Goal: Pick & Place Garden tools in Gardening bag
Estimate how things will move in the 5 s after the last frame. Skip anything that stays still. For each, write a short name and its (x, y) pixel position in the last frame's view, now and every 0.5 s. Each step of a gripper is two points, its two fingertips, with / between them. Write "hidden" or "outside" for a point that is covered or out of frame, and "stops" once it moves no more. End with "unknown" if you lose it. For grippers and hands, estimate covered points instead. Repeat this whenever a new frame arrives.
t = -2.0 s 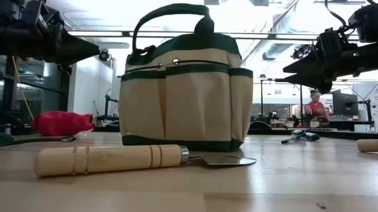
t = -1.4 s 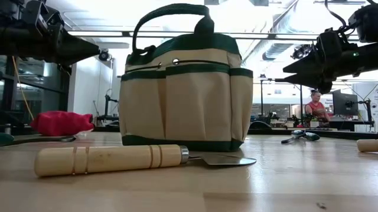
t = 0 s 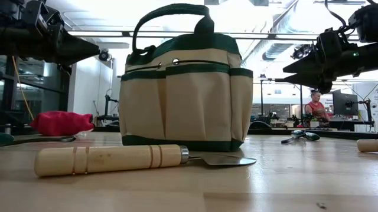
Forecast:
robot's right gripper: (284, 72)/(285, 79) (284, 72)/(285, 79) (284, 72)/(285, 79) (284, 72)/(285, 79) (284, 66)/(285, 81) (285, 63)/(286, 81) (280, 62)/(284, 81) (285, 74)/(298, 88) (284, 95)/(303, 106) (272, 79)/(285, 91) (279, 94)/(268, 95)

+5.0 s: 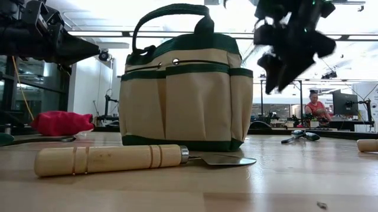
robot's right gripper: (279, 94)/(268, 95) (297, 130)/(277, 128) (292, 139)/(272, 136) (300, 144)/(281, 141) (301, 144)/(283, 141) (302, 145)/(289, 144) (305, 149)/(293, 148) (303, 149)/(296, 148) (301, 149)/(297, 148) (300, 149)/(300, 149) (290, 121)/(290, 121)

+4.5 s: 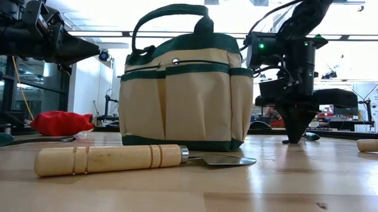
green-handled pruning shears: (304, 136) (302, 131) (301, 127) (293, 114) (272, 87) (277, 60) (275, 39) (262, 24) (258, 15) (246, 14) (238, 15)
robot's right gripper: (300, 149)/(300, 149) (290, 121)/(290, 121) (280, 84)/(280, 84) (273, 55)/(273, 55) (263, 17)/(263, 17) outside outside outside outside outside outside

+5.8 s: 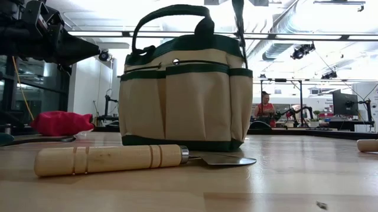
green-handled pruning shears: (239, 16) (242, 25) (245, 34) (245, 37) (241, 36) (239, 35) (240, 36) (242, 41) (242, 48) (238, 50) (237, 50)

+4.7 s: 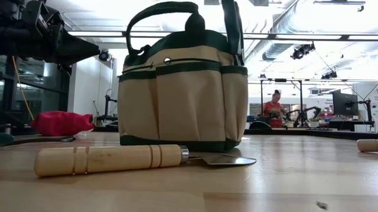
green-handled pruning shears: (236, 49) (238, 51) (239, 61) (243, 68) stops
robot's right gripper: outside outside outside outside outside outside (205, 20)/(209, 36) (223, 53)/(232, 64) (235, 75)/(244, 82) (234, 105)/(239, 112) (221, 112)/(225, 115)

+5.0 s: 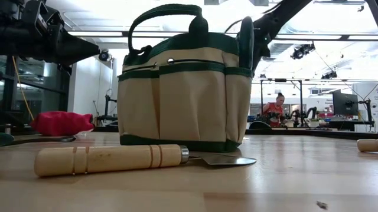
slim metal garden tool: (223, 137) (223, 137) (223, 137) (223, 137) (223, 137) (223, 137) hidden hidden (210, 24) (206, 7) (205, 1)
robot's left gripper: (100, 43)/(100, 40) (100, 43)/(100, 40) (100, 43)/(100, 40) (100, 43)/(100, 40) (100, 43)/(100, 40) (101, 43)/(100, 40) (100, 43)/(100, 40) (101, 44)/(101, 42) (102, 26)/(102, 23) outside outside
robot's right gripper: (221, 112)/(225, 115) (216, 124)/(221, 125) (215, 128)/(221, 128) (215, 131)/(220, 130) (216, 139)/(219, 138) (218, 139)/(219, 139) (213, 109)/(214, 109) (208, 50)/(209, 51) (203, 20)/(205, 22) (207, 4)/(209, 6) outside

